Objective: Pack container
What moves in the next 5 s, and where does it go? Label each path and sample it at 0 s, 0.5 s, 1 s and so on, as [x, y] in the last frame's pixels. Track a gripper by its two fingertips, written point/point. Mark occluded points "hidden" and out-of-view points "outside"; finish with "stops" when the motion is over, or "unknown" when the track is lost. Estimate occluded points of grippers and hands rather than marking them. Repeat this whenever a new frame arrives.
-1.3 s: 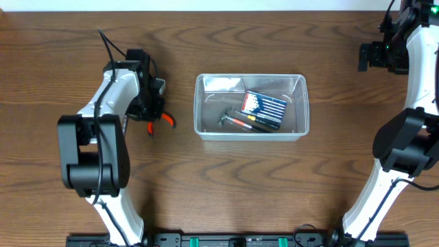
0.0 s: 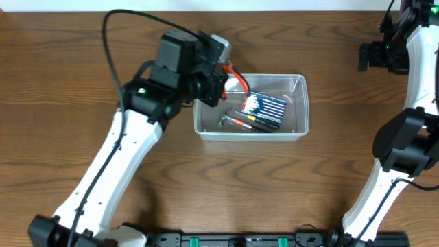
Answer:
red-handled pliers: [233, 78] [234, 86] [236, 95] [237, 104] [233, 106] [231, 112] [231, 112] [233, 113] [236, 116] stops
robot's left gripper: [226, 75]/[227, 75] [235, 85]/[236, 85] [234, 95]/[235, 96] [231, 99]/[232, 99] [228, 100]/[228, 101] [227, 109]/[227, 109] [227, 108]/[228, 108] [225, 109]/[228, 111] [225, 109]/[229, 111] [219, 86]/[238, 95] [137, 84]/[172, 89]

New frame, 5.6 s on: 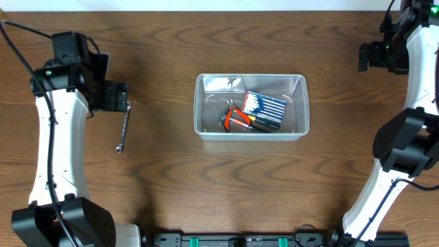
robot's left gripper: [84, 97]/[121, 100] [90, 95]/[125, 99] [104, 105]/[135, 109] [97, 112]/[128, 112] [100, 113]/[130, 114] [103, 115]/[132, 116] [107, 110]/[136, 112] [109, 114]/[137, 116] stops

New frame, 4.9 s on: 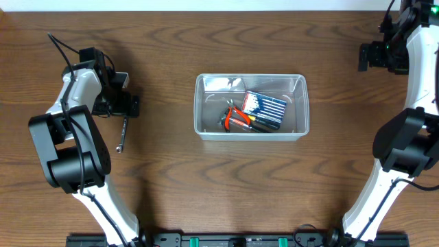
silver wrench: [124, 127] [124, 127] [123, 127] [122, 127] [121, 128] [116, 119] [154, 106] [193, 93] [224, 85] [229, 100] [230, 108]
robot's left gripper: [109, 112]/[137, 114] [110, 115]/[138, 117] [115, 115]/[133, 117] [122, 116]/[126, 116] [123, 117]/[125, 117] [119, 107]/[119, 107] [141, 68]/[142, 68] [211, 54]/[211, 55] [239, 71]/[240, 71] [241, 90]/[241, 91] [239, 98]/[240, 98]

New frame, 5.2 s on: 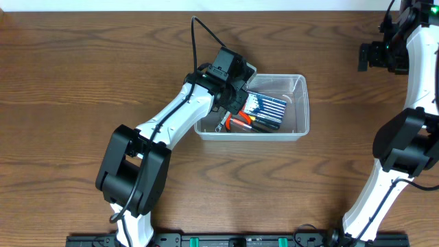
silver wrench: [229, 108] [219, 110] stops
robot's left gripper: [238, 97]/[241, 98] [234, 91]/[247, 100] [189, 63]/[220, 81] [142, 111]/[184, 131] [133, 137]/[173, 159] [110, 135]/[154, 144] [112, 137]/[152, 141] [114, 141]/[152, 143] stops
robot's right gripper: [360, 69]/[395, 72] [360, 69]/[395, 72] [360, 69]/[395, 72] [360, 69]/[395, 72] [360, 69]/[395, 72] [360, 69]/[395, 72] [360, 69]/[395, 72] [360, 69]/[395, 72] [360, 69]/[395, 72] [360, 69]/[395, 72] [411, 24]/outside

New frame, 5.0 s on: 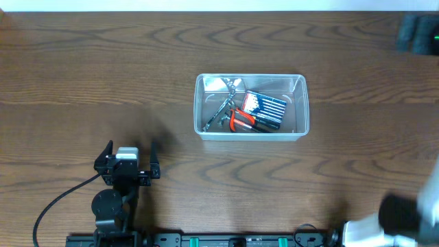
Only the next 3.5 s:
robot's right gripper: [411, 24]/outside [390, 66]/[438, 78] [351, 115]/[391, 121] [329, 126]/[366, 127] [327, 132]/[365, 132] [321, 139]/[359, 137] stops

